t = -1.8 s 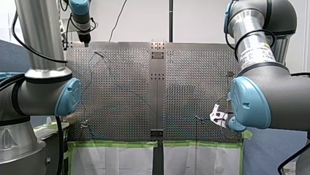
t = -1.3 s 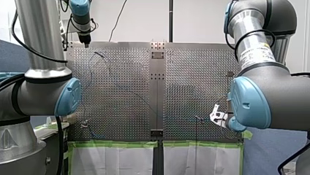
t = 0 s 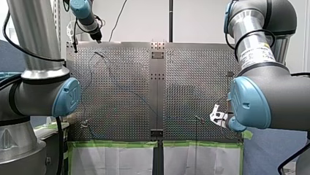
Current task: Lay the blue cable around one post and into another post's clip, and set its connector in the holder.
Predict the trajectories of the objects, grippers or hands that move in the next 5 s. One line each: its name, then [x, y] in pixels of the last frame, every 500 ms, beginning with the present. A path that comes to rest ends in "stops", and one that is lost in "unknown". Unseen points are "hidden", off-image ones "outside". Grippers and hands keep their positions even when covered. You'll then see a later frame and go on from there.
robot's left gripper: [98, 38] [109, 46] [120, 60] [125, 80] [132, 89] [146, 89] [154, 95] [156, 100] [162, 101] [165, 108] [168, 103]

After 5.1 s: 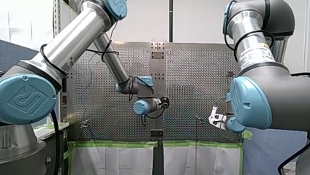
robot's left gripper: [168, 102] [166, 108] [165, 121] [167, 119] [164, 117] [165, 119] stops

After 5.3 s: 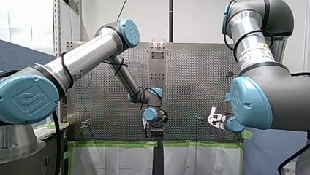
blue cable: [121, 89] [121, 89] [121, 89] [121, 89] [122, 89] [124, 89] [126, 89] [128, 89] stops
robot's left gripper: [166, 117] [167, 121] [165, 122] [166, 120] [167, 121] [175, 121] [185, 121] [183, 118] [184, 120] [184, 124] [182, 125]
robot's right gripper: [223, 123] [223, 123] [223, 123] [224, 124] [225, 123] [231, 124] [239, 123] [242, 120] [244, 116] [240, 116] [239, 117]

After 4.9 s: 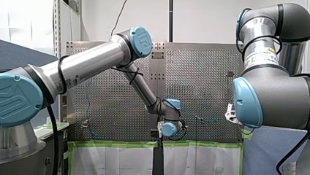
robot's left gripper: [183, 124] [181, 124] [179, 124] [180, 122] [180, 122] [180, 124] [180, 122] stops

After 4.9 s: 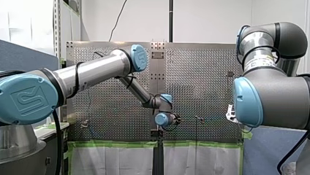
robot's left gripper: [179, 120] [182, 121] [188, 115] [190, 122] [189, 125] [189, 125] [189, 125] [188, 118] [184, 115] [172, 112] [163, 108]
robot's right gripper: [238, 117] [238, 118] [237, 118] [237, 119] [237, 119] [236, 119] [236, 120] [236, 120] [236, 120] [235, 120] [233, 120]

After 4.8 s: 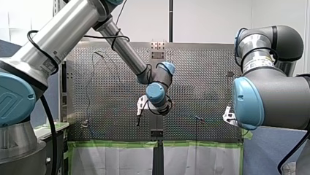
robot's left gripper: [165, 111] [161, 103] [155, 95] [148, 88] [141, 82] [136, 83] [130, 89] [123, 96] [124, 93] stops
robot's right gripper: [234, 120] [233, 120] [232, 120] [232, 120] [231, 120] [231, 120] [231, 120] [231, 120] [231, 119] [231, 114] [224, 102]

